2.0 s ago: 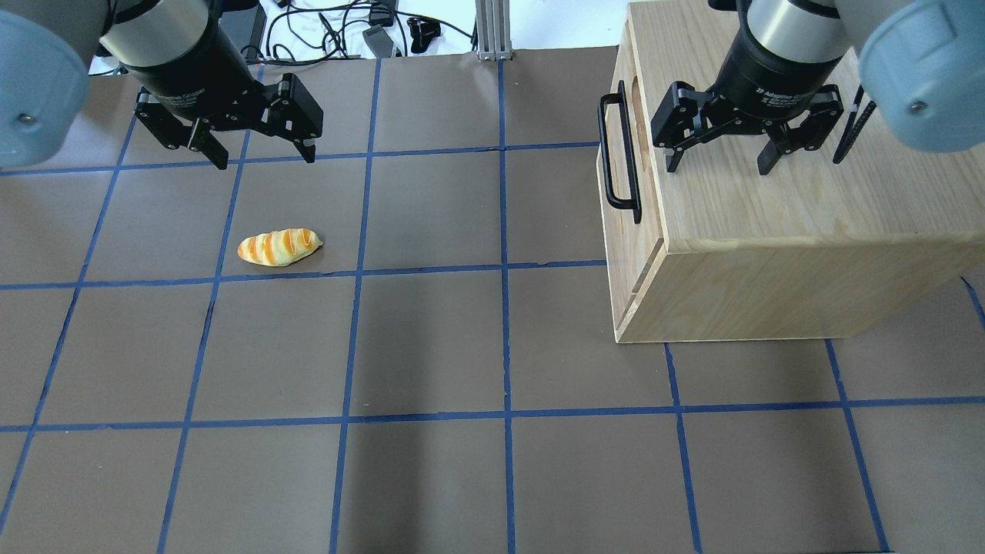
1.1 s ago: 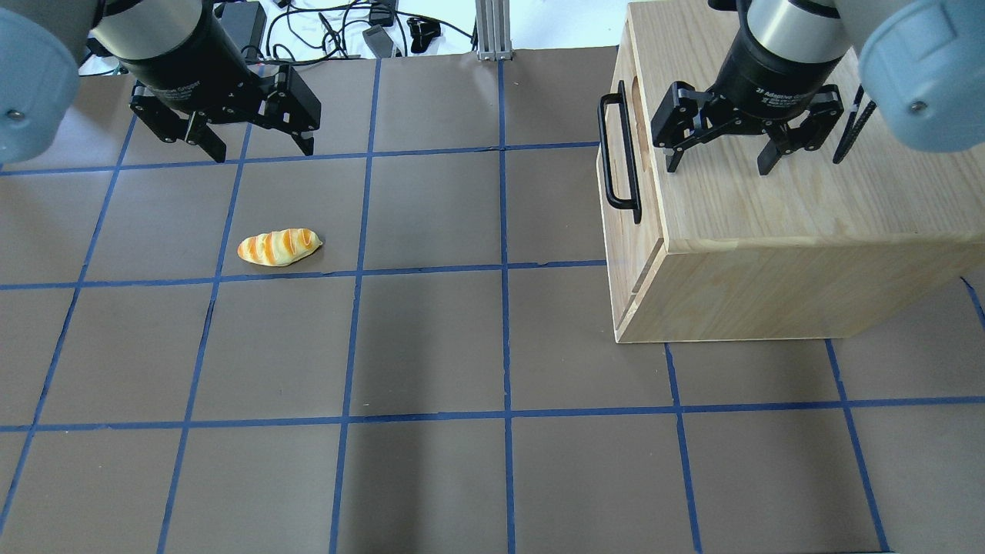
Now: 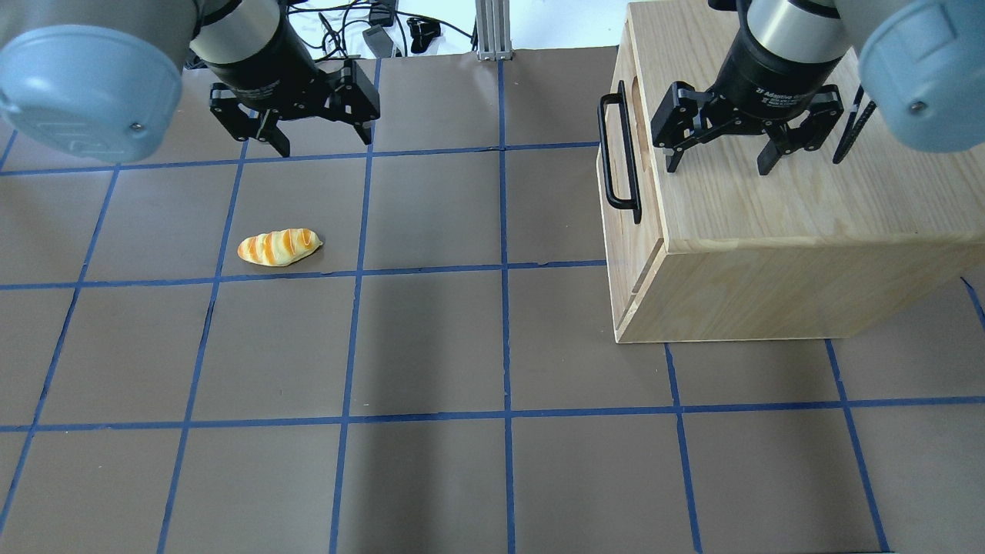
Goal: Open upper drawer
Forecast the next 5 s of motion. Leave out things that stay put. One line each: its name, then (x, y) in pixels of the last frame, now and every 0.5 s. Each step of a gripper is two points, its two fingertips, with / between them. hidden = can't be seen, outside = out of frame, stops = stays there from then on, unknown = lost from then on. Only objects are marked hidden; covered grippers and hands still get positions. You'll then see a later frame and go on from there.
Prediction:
robot's left gripper: (288, 149)/(363, 138) (363, 160)/(434, 144) (427, 165)/(495, 146) (470, 177)/(537, 156) (494, 178)/(560, 156) (512, 183)/(577, 161) (520, 188)/(584, 166) (527, 184)/(592, 160) (534, 180)/(598, 151) (537, 187)/(599, 156) (544, 181)/(605, 149)

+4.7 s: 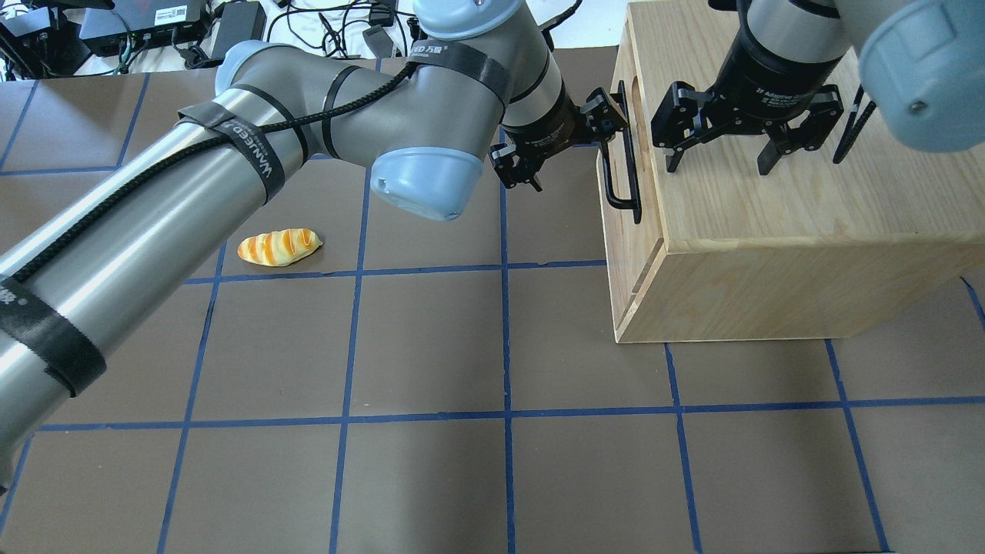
wooden drawer with black handle: (742, 155) (742, 155) (742, 155) (740, 155) (735, 155) (730, 155) (723, 155) (716, 155) (706, 156) (692, 157) (676, 157)
robot's left gripper: (540, 184)/(602, 153) (547, 182)/(609, 151) (549, 185)/(610, 154) (548, 184)/(609, 155) (543, 179)/(605, 152) (534, 172)/(597, 149) (527, 170)/(590, 149) (517, 167)/(581, 150) (507, 163)/(572, 148) (493, 157)/(557, 143) (475, 150)/(540, 137)

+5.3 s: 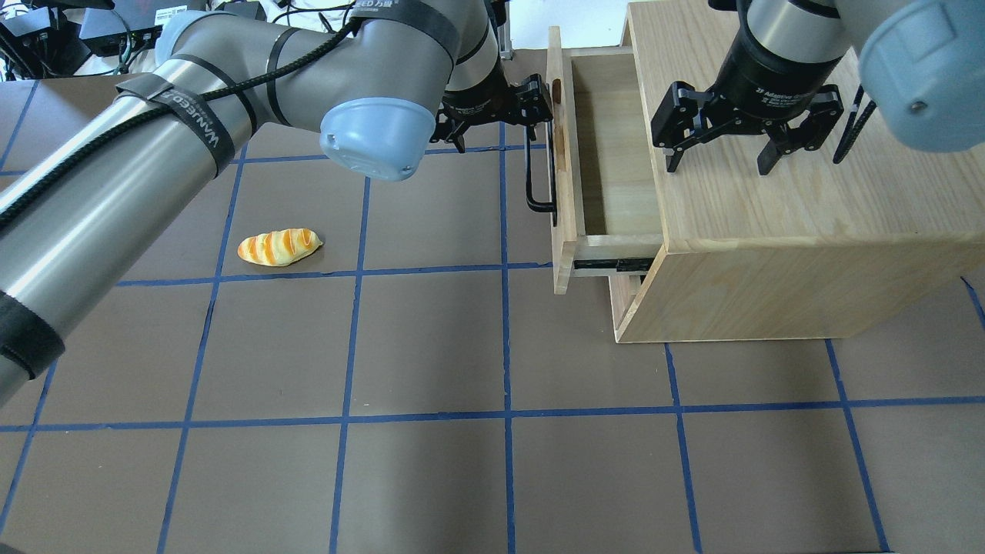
wooden drawer with black handle: (666, 157) (649, 158) (642, 158) (641, 158) (640, 158) (640, 158) (640, 158) (634, 159) (625, 160) (616, 160) (606, 160)
robot's left gripper: (465, 146)/(530, 134) (448, 139)/(512, 129) (430, 134)/(495, 126) (420, 130)/(484, 122) (429, 137)/(494, 125) (439, 142)/(503, 128) (439, 145)/(502, 132) (434, 144)/(497, 133) (422, 138)/(486, 130) (415, 135)/(480, 129) (403, 130)/(467, 127)

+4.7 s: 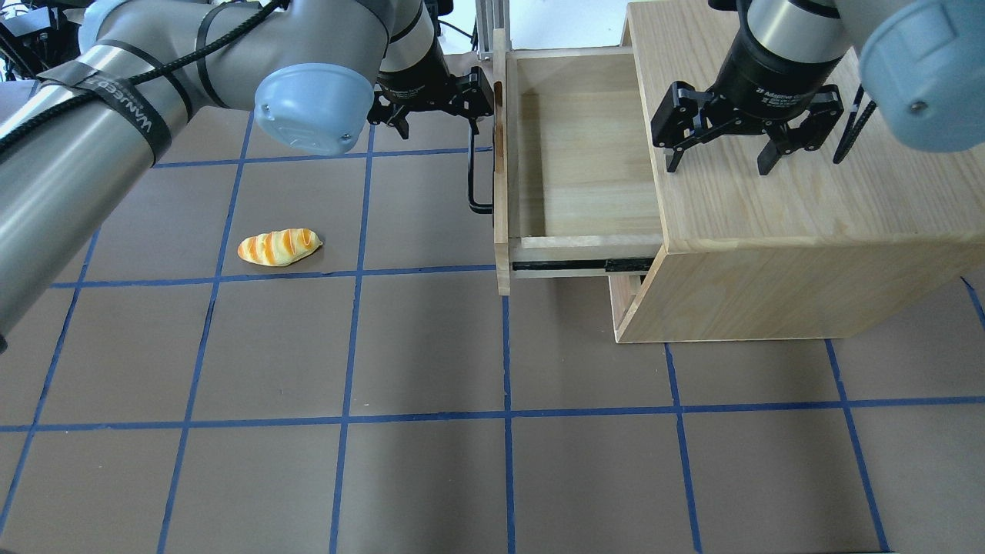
wooden drawer with black handle: (611, 160) (601, 160) (591, 160) stops
robot's left gripper: (409, 132)/(474, 128) (401, 129)/(465, 126) (388, 126)/(452, 124) (381, 130)/(447, 127) (354, 122)/(427, 115) (301, 130)/(377, 120) (230, 144)/(309, 140) (208, 155)/(290, 154) (208, 168)/(289, 167) (212, 171)/(293, 170) (210, 177)/(291, 176)

